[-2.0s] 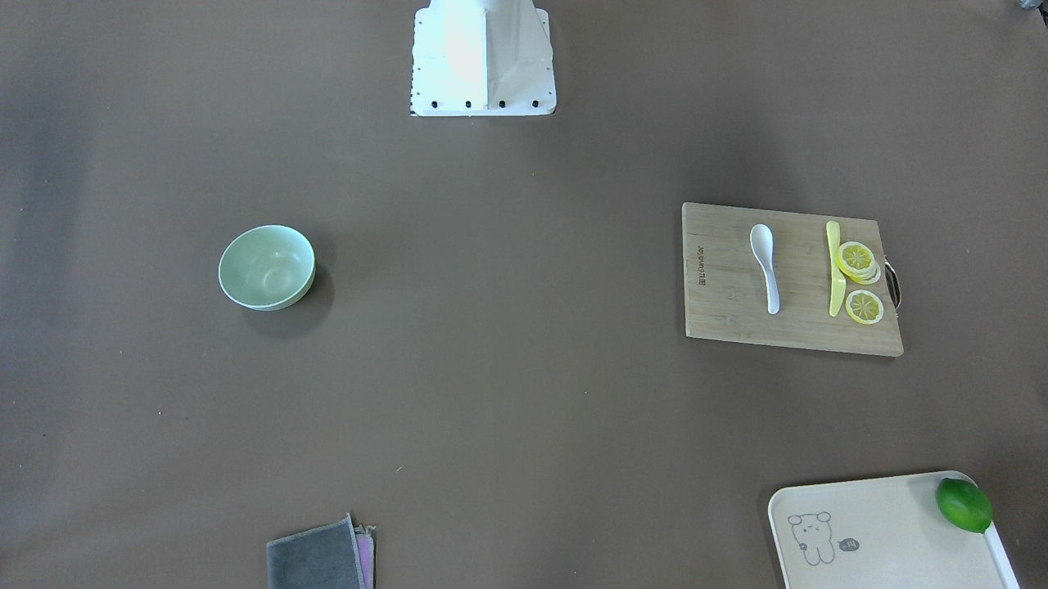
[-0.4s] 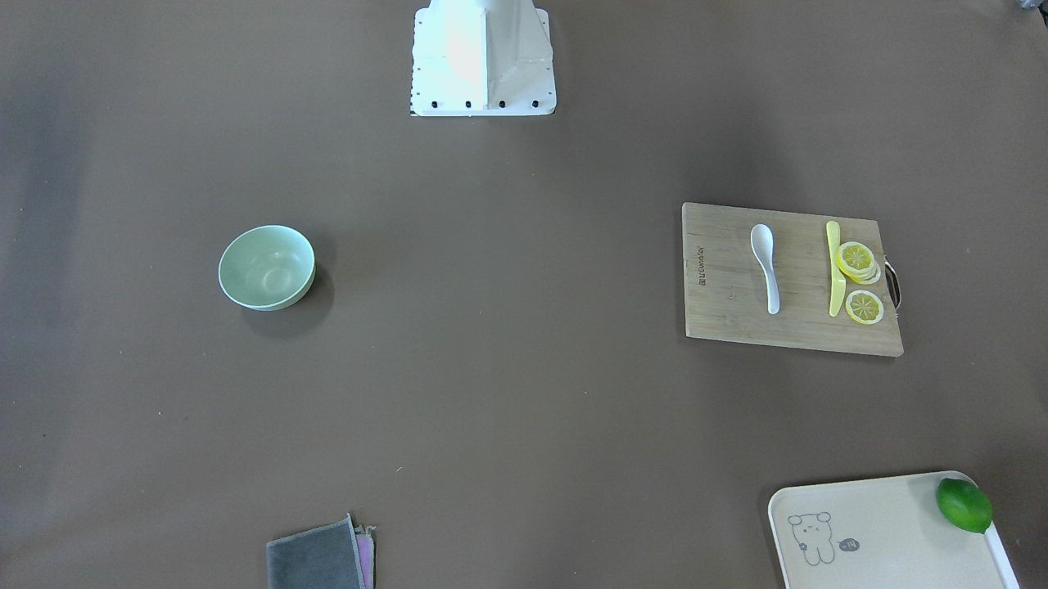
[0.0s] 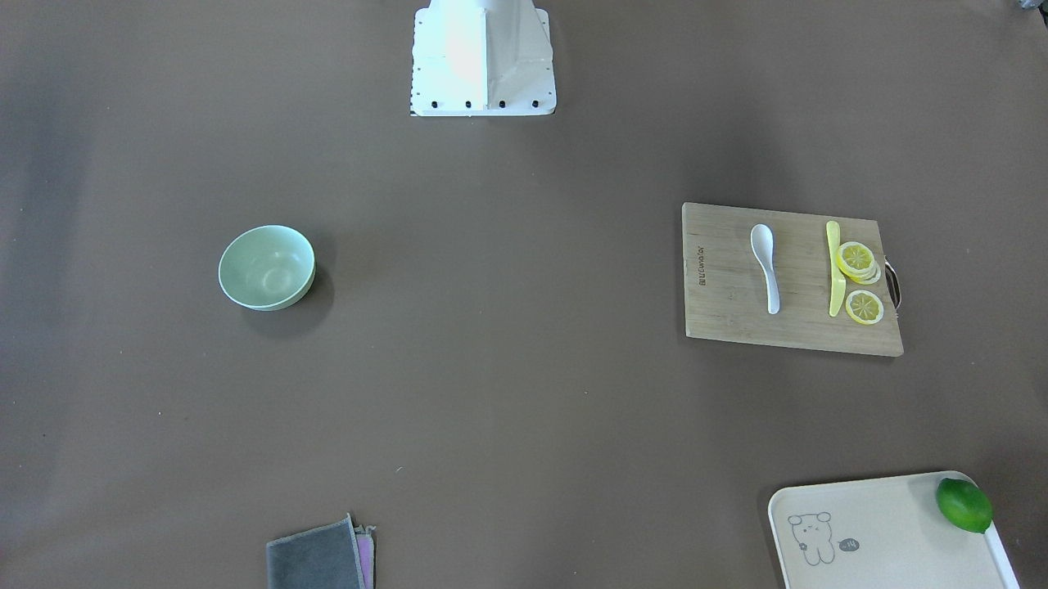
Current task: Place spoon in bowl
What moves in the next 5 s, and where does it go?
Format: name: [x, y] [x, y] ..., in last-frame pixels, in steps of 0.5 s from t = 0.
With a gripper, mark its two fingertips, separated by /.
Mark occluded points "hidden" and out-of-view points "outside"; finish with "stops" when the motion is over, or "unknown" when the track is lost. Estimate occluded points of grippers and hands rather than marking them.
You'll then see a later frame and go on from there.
mint green bowl: [267, 268] [267, 268] [267, 268] [267, 268] [267, 268] [267, 268] [267, 268] [267, 268] [320, 264] [373, 259] [423, 252]
robot's left gripper: outside outside outside outside outside/[1009, 267] [1036, 303]/[970, 282] [1023, 305]/[958, 283] [1008, 305]/[944, 282] [1007, 305]/[943, 282] [958, 307]/[897, 284] [814, 308]/[758, 291]
robot's right gripper: outside outside outside outside [83, 258]/[10, 280] [219, 285]/[157, 301] [258, 279]/[202, 294] [260, 282]/[234, 289] [264, 282]/[261, 282] [336, 276]/[333, 277] [407, 264]/[404, 265]

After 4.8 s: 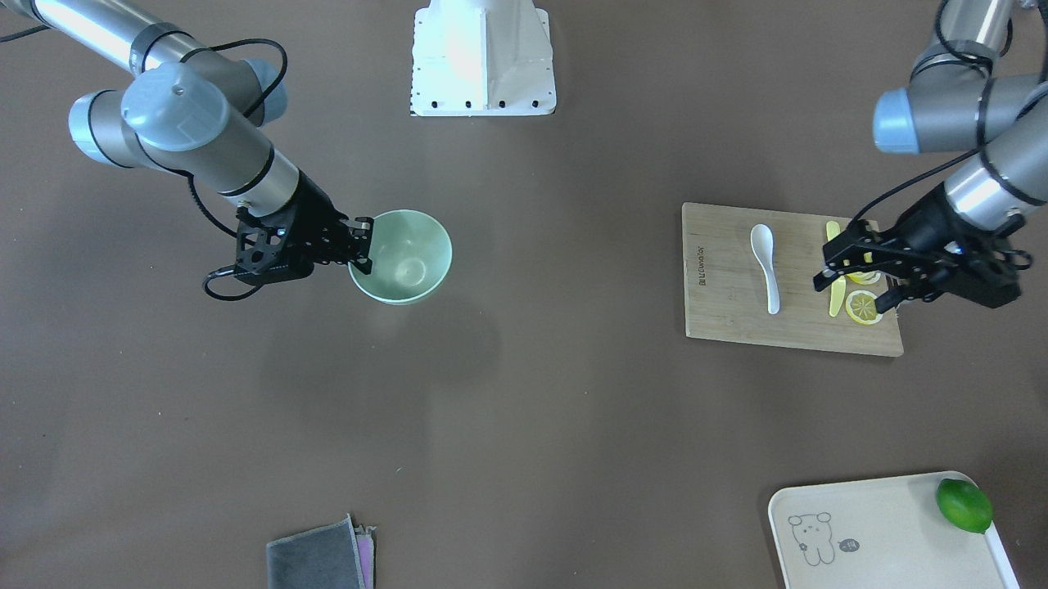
mint green bowl: [401, 257] [448, 246] [474, 249] [485, 261] [497, 272] stops
white spoon: [766, 267] [766, 267] [766, 267] [766, 267] [766, 267] [766, 267] [766, 267] [766, 267] [760, 266] [718, 258] [675, 251]
robot's left gripper: [871, 307]/[814, 287] [792, 310]/[736, 293] [795, 312]/[739, 296] [806, 316]/[750, 301] [811, 318]/[754, 304] [826, 322]/[770, 313] [820, 305]/[766, 297] [804, 289]/[756, 281] [786, 285]/[753, 280] [770, 275]/[760, 273] [701, 257]/[690, 255]
robot's right gripper: [379, 269]/[376, 270] [421, 261]/[418, 261] [464, 245]/[461, 245] [475, 269]/[472, 269] [477, 285]/[462, 285] [489, 271]/[434, 271] [449, 277]/[391, 278] [423, 287]/[364, 288] [409, 295]/[350, 296] [406, 296]/[346, 296] [384, 277]/[324, 283]

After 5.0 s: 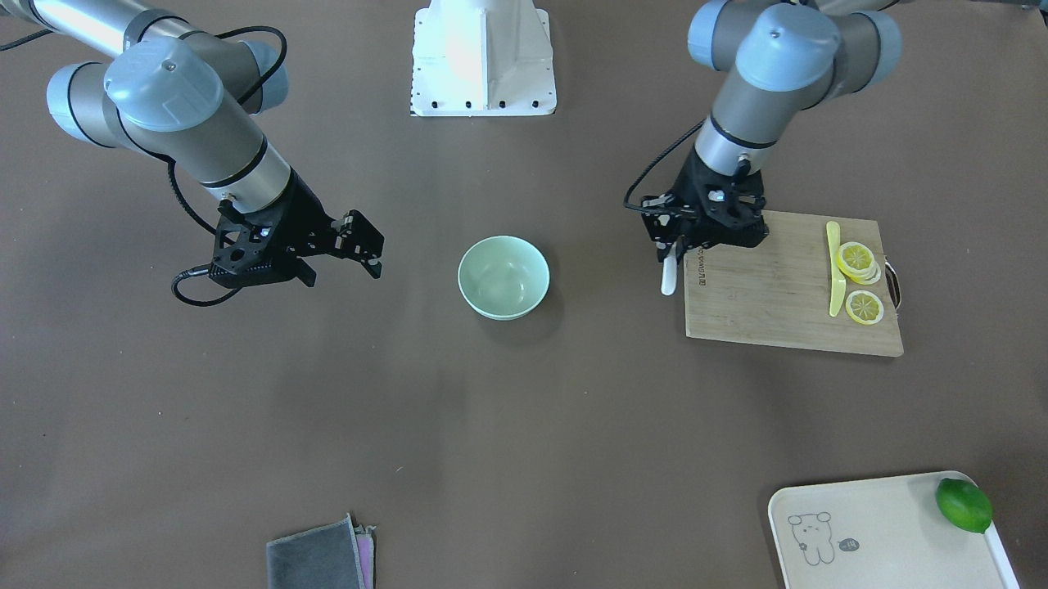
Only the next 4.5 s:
white spoon: [671, 250] [562, 259] [532, 275] [513, 292] [501, 303] stops
robot's left gripper: [688, 258]/[678, 257] [566, 264]/[556, 262] [509, 298]/[499, 296] [534, 281]/[496, 273] [650, 247]/[585, 230] [874, 272]/[798, 250] outside/[1038, 237] outside outside outside
robot's right gripper: [380, 275]/[320, 282] [323, 273]/[263, 283] [278, 278]/[219, 290] [248, 278]/[188, 285] [178, 271]/[112, 279] [19, 262]/outside outside outside outside outside

